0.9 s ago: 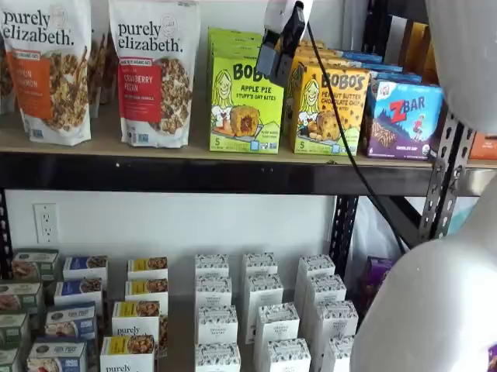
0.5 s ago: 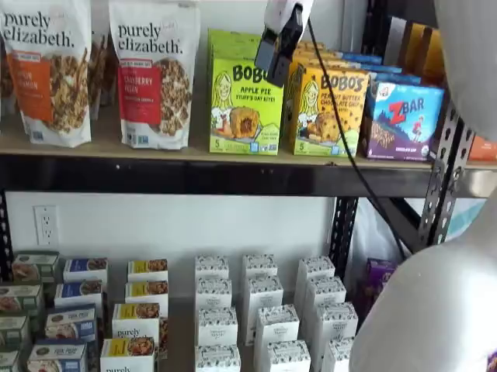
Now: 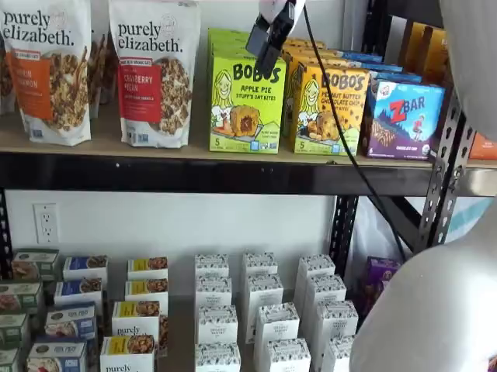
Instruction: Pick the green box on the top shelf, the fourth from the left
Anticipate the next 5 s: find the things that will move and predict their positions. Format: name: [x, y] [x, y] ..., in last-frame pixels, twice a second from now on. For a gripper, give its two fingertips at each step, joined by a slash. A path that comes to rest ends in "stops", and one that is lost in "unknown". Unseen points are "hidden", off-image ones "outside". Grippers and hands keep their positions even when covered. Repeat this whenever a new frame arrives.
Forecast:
robot gripper: [263, 74]/[253, 53] [260, 67]/[251, 46] [256, 69]/[249, 47] [257, 73]/[250, 50] [260, 77]/[251, 54] [260, 81]/[252, 57] [259, 85]/[252, 57] [259, 86]/[252, 58] stops

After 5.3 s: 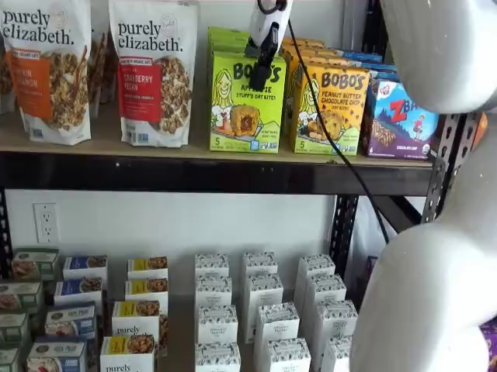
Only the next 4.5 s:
green Bobo's apple pie box: [248, 104] [248, 104] [248, 104] [248, 104] [248, 104] [248, 105] [248, 104] [251, 102] [259, 101] [270, 102]
robot gripper: [256, 90]/[249, 60] [256, 92]/[249, 64] [255, 95]/[250, 67] [254, 97]/[252, 70] [254, 97]/[252, 73] [254, 95]/[252, 77] [254, 92]/[252, 80] [256, 88]/[253, 81] [266, 86]/[262, 79] [277, 88]/[273, 81]

